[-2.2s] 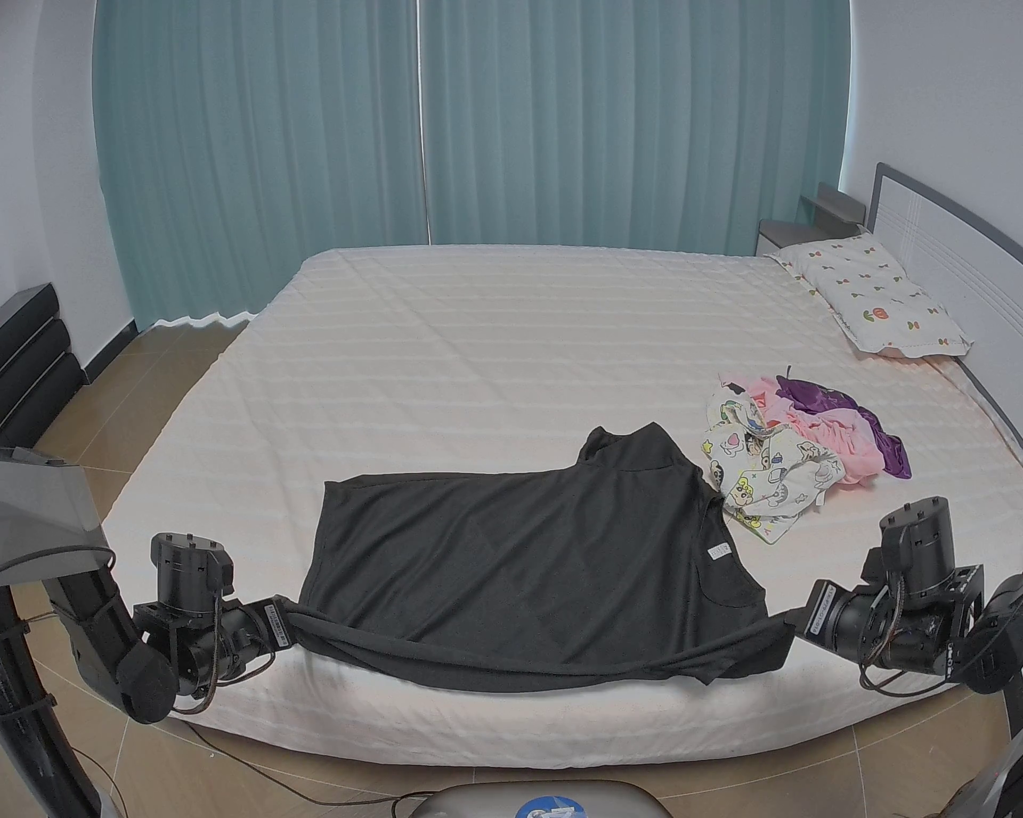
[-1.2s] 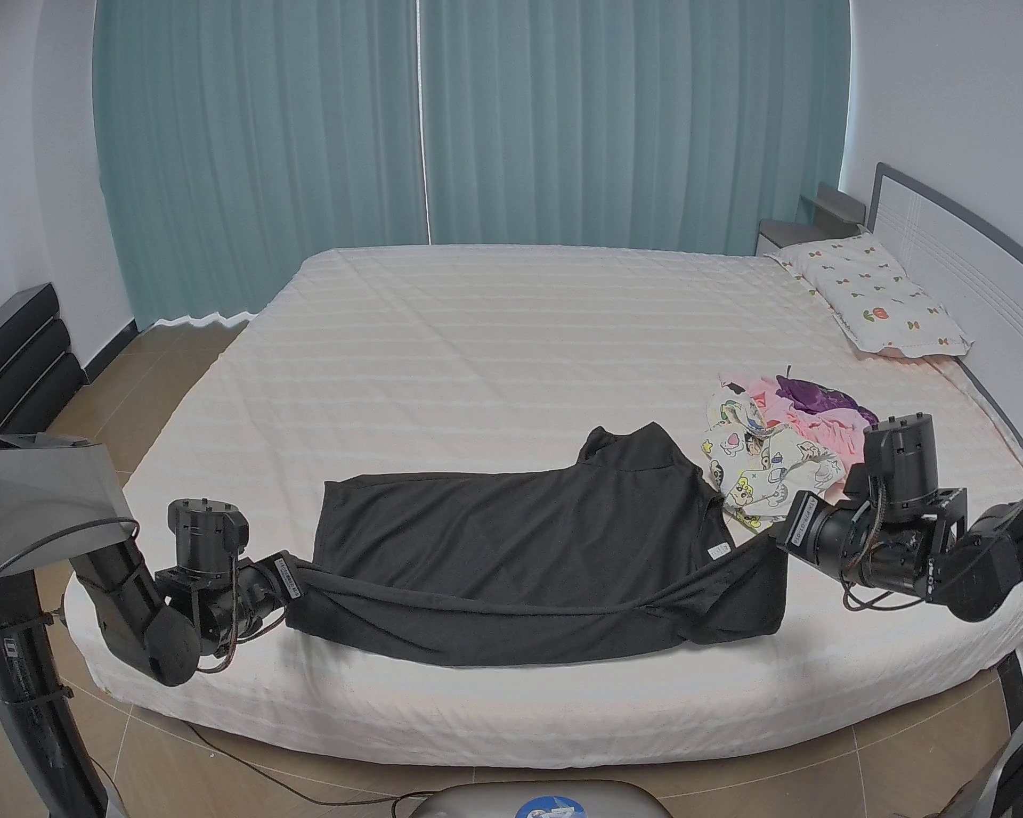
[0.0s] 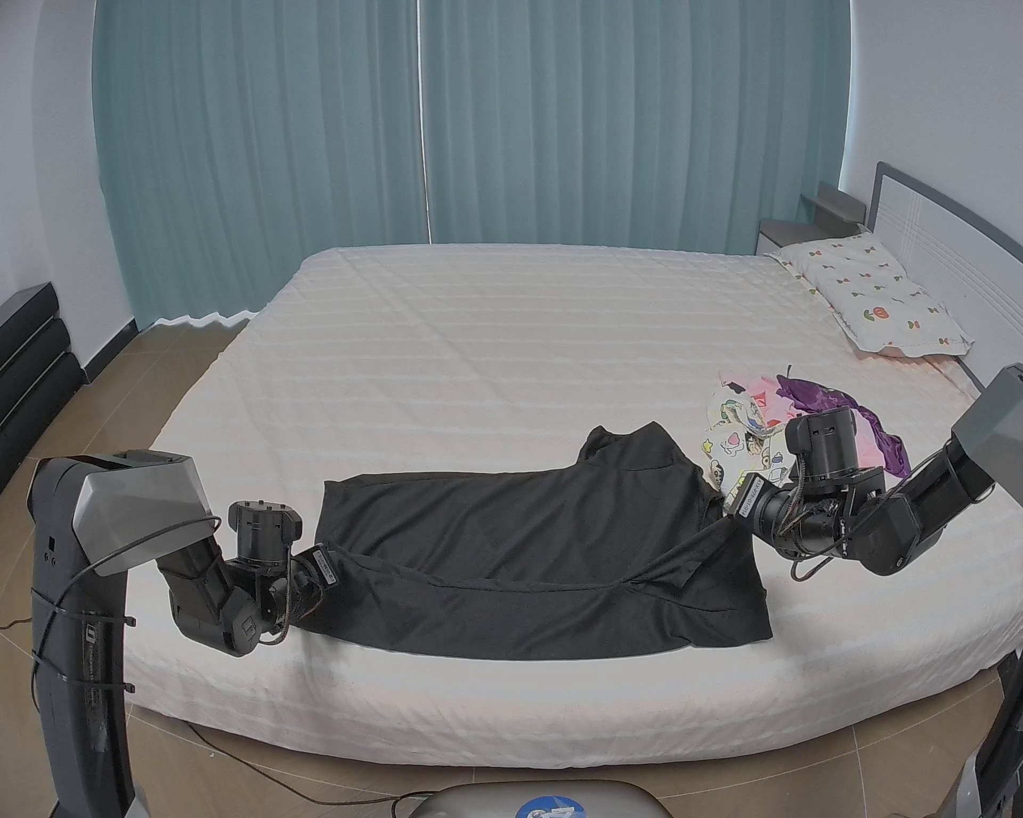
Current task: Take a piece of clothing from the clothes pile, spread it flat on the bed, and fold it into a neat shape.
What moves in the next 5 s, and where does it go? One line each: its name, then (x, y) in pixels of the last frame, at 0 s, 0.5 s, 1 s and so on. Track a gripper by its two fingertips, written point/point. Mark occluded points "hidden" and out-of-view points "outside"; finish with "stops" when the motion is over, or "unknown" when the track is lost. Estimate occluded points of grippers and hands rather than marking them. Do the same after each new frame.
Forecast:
black T-shirt: (548, 559) (548, 560) (548, 560) (548, 566) (549, 578) (550, 590) (550, 593) (550, 591) (550, 591) (550, 591) (550, 575)
robot's left gripper: (297, 575)/(340, 554) (271, 598)/(325, 565) (276, 624)/(327, 587) (282, 635)/(332, 595) (283, 636)/(330, 593) (290, 641)/(337, 598) (290, 639)/(337, 596) (290, 639)/(337, 596) (291, 639)/(337, 596) (291, 638)/(337, 595) (285, 620)/(332, 580)
robot's right gripper: (737, 511)/(740, 513) (740, 555)/(744, 557) (719, 595)/(776, 621) (734, 563)/(783, 600) (729, 593)/(774, 631) (719, 604)/(764, 639) (715, 599)/(754, 631) (748, 603)/(750, 605) (749, 591)/(753, 595) (727, 585)/(764, 625) (721, 591)/(759, 630)

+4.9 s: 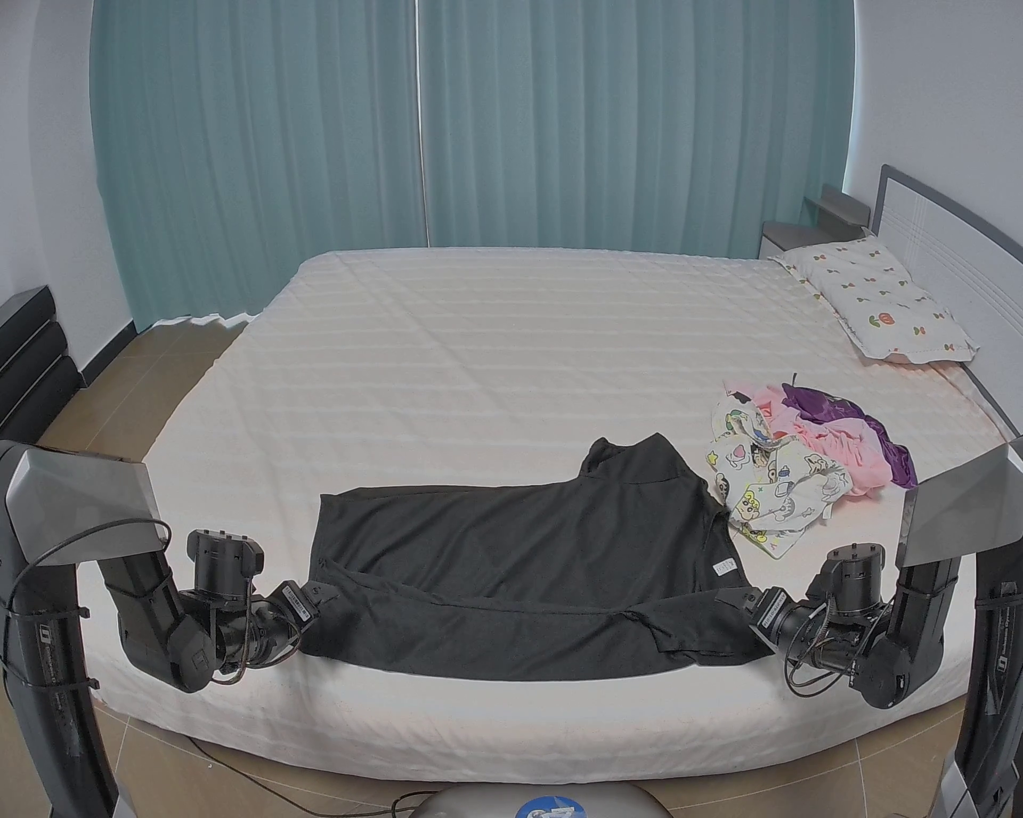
robot's left gripper: (287, 630)/(333, 588) (288, 608)/(340, 578) (295, 626)/(298, 625) (273, 639)/(294, 631) (265, 585)/(318, 557) (293, 579)/(347, 570) (303, 579)/(340, 573) (304, 578)/(307, 577) (308, 574)/(311, 574) (302, 568)/(305, 567) (300, 567)/(303, 567)
robot's right gripper: (722, 591)/(760, 630) (716, 595)/(754, 633) (718, 597)/(756, 635) (719, 596)/(757, 634) (721, 591)/(759, 630) (717, 595)/(756, 633) (717, 598)/(755, 635) (717, 599)/(756, 636) (729, 575)/(771, 604) (700, 564)/(748, 576) (707, 575)/(723, 579)

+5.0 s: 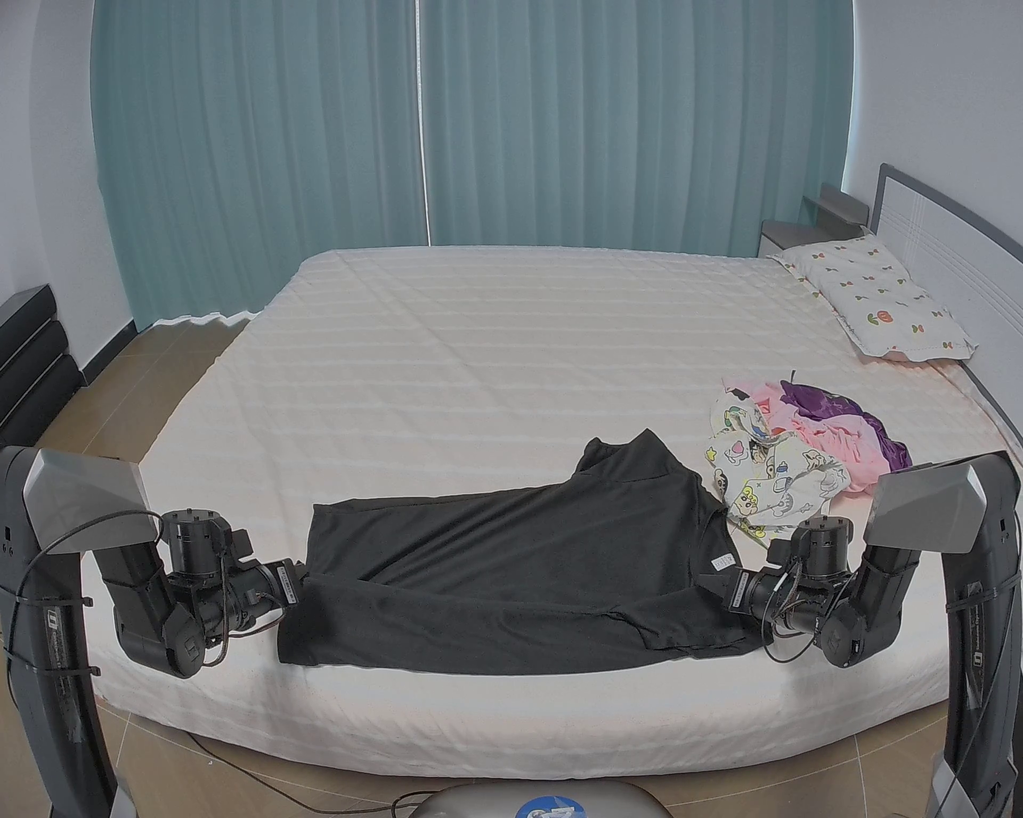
robot's left gripper: (300, 567)/(303, 567) (288, 562)/(291, 562) (281, 562)/(284, 561) (284, 568)/(287, 567) (285, 570)/(288, 569) (285, 572)/(288, 571) (283, 575)/(287, 574) (269, 566)/(272, 565) (254, 603)/(257, 602) (252, 609)/(255, 608) (263, 587)/(266, 586)
robot's right gripper: (707, 575)/(723, 579) (725, 561)/(727, 562) (722, 565)/(736, 570) (685, 553)/(729, 569) (684, 564)/(717, 576) (710, 559)/(712, 560) (727, 542)/(729, 543) (762, 534)/(764, 535) (781, 545)/(783, 546) (799, 551)/(801, 553) (772, 542)/(774, 542)

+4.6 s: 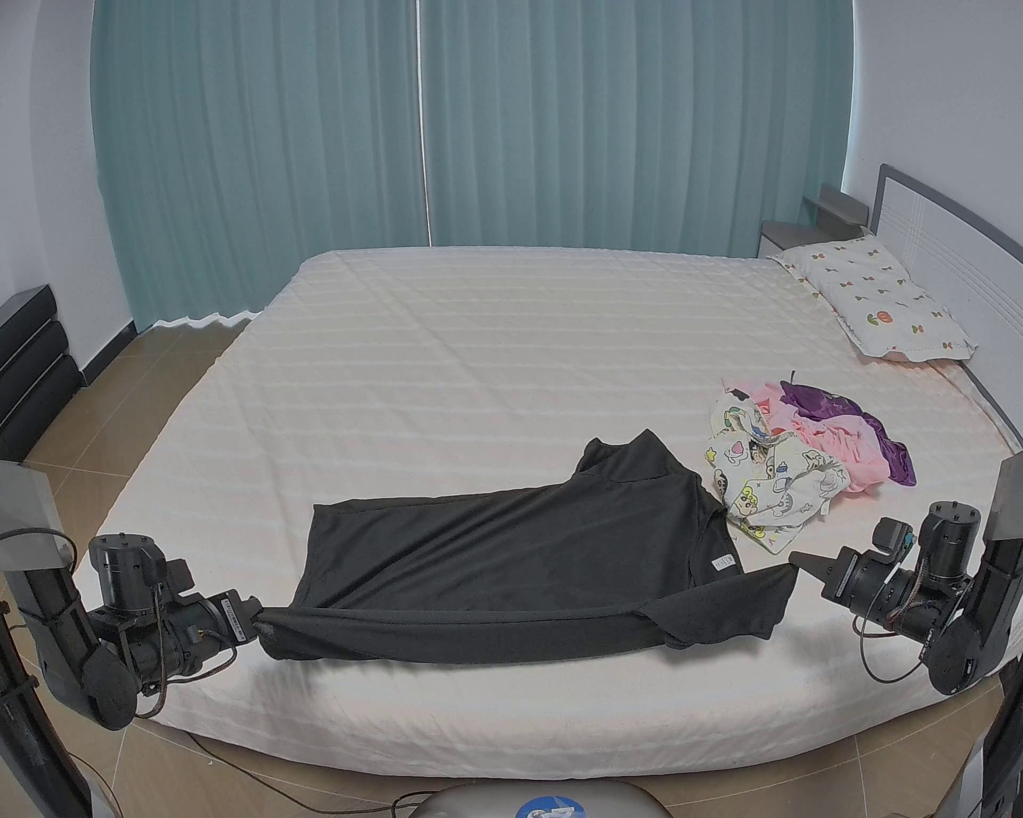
black T-shirt: (540, 570) (537, 570) (535, 570) (535, 570) (535, 570) (536, 573) (536, 582) (537, 591) stops
robot's left gripper: (255, 602)/(259, 601) (267, 581)/(271, 580) (288, 581)/(292, 580) (304, 583)/(307, 582) (287, 597)/(330, 587) (260, 595)/(313, 568) (249, 583)/(296, 547) (254, 567)/(301, 531) (282, 511)/(327, 477) (302, 526)/(348, 497) (320, 516)/(324, 513)
robot's right gripper: (793, 550)/(795, 551) (765, 539)/(767, 539) (747, 544)/(749, 545) (736, 550)/(738, 551) (717, 548)/(749, 565) (747, 518)/(774, 559) (754, 514)/(778, 560) (744, 523)/(770, 568) (736, 531)/(763, 575) (726, 540)/(755, 581) (724, 530)/(754, 570)

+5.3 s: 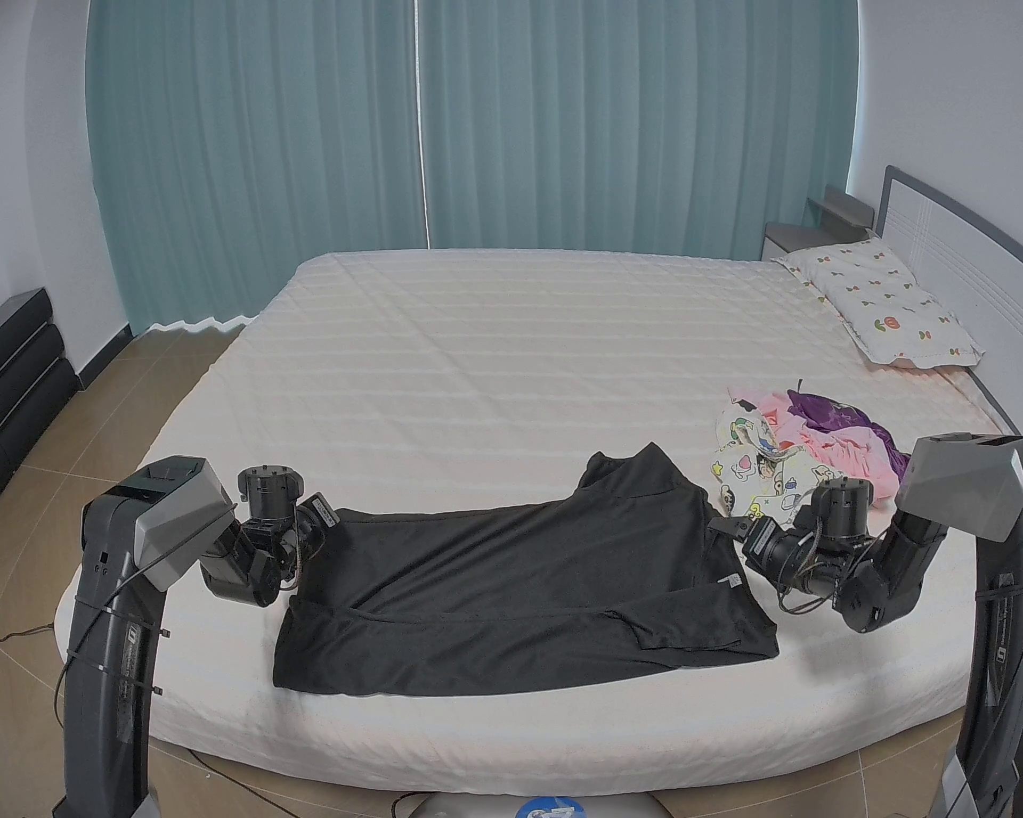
robot's left gripper: (315, 511)/(318, 509) (312, 518)/(315, 516) (311, 523)/(314, 521) (311, 525)/(314, 522) (309, 520)/(312, 518) (290, 483)/(293, 480) (280, 475)/(283, 472) (281, 478)/(284, 475) (282, 487)/(285, 485) stops
robot's right gripper: (713, 515)/(749, 551) (686, 460)/(734, 484) (664, 465)/(712, 486) (672, 471)/(716, 490) (696, 470)/(698, 472) (703, 466)/(706, 467) (701, 467)/(703, 468) (667, 477)/(712, 497) (658, 456)/(707, 476) (646, 467)/(694, 486) (667, 471)/(670, 472)

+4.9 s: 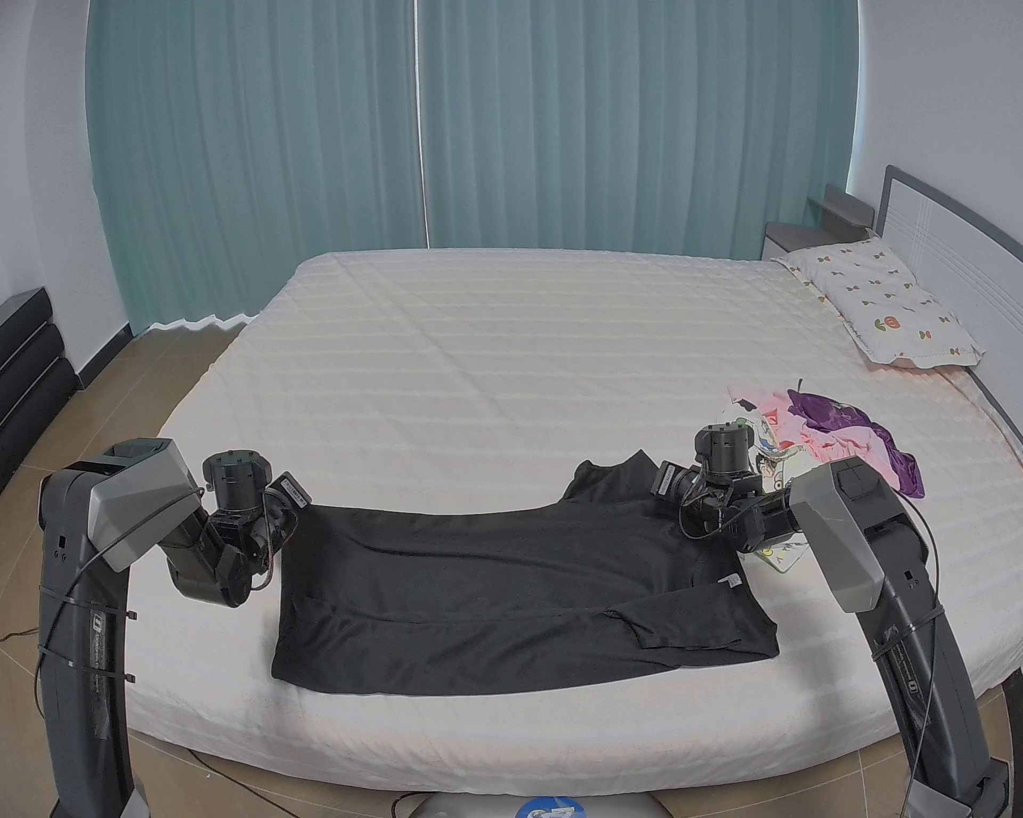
black T-shirt: (526, 591) (526, 591) (526, 591) (526, 591) (524, 581) (522, 573) (521, 568) (523, 570) (524, 585) (525, 600) (526, 609)
robot's left gripper: (285, 490)/(288, 488) (284, 489)/(287, 487) (284, 489)/(287, 487) (284, 489)/(287, 486) (283, 481)/(286, 479) (277, 470)/(279, 468) (270, 467)/(273, 465) (267, 475)/(270, 473) (267, 480)/(270, 479) (262, 507)/(265, 506) (267, 573)/(271, 572)
robot's right gripper: (664, 472)/(668, 473) (675, 473)/(678, 474) (647, 467)/(696, 486) (667, 481)/(671, 483) (682, 452)/(685, 453) (697, 433)/(700, 435) (704, 436)/(707, 437) (711, 426)/(714, 427) (715, 444)/(718, 446) (731, 483)/(734, 485) (735, 555)/(738, 556)

